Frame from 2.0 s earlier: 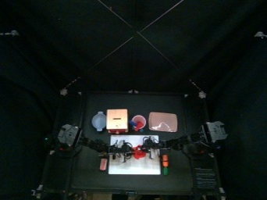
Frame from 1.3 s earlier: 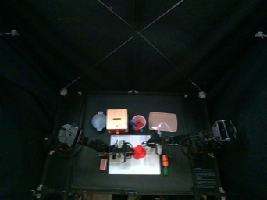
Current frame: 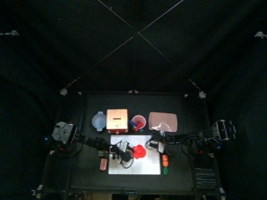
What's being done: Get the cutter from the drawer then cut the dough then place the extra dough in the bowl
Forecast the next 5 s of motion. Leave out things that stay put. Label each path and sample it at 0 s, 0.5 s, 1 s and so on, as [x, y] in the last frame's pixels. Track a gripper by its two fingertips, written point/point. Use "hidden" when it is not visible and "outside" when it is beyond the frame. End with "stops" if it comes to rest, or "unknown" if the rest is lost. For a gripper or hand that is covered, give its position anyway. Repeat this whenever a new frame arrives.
left gripper: [134, 150]/[130, 154] [135, 149]/[131, 154] [133, 148]/[133, 155] [134, 148]/[133, 153] [135, 148]/[134, 152] [135, 148]/[134, 150] [132, 145]/[132, 148] [130, 143]/[129, 145] [130, 144]/[130, 146] [133, 148]/[133, 152] [135, 148]/[133, 154]

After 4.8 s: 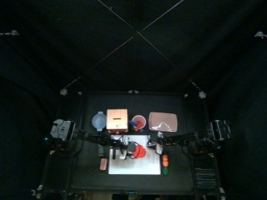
red dough scrap: [139, 152] [139, 152] [139, 152] [139, 152] [139, 152] [139, 152] [139, 152] [139, 152] [140, 149] [139, 143] [127, 135]
left gripper: [134, 148]/[133, 154] [135, 148]/[132, 154] [136, 148]/[131, 154] [136, 149]/[131, 154] [136, 148]/[132, 154] [137, 148]/[132, 154] [137, 149]/[133, 153] [136, 149]/[134, 152] [138, 147]/[136, 149] [138, 142]/[138, 143] [127, 134]/[127, 135]

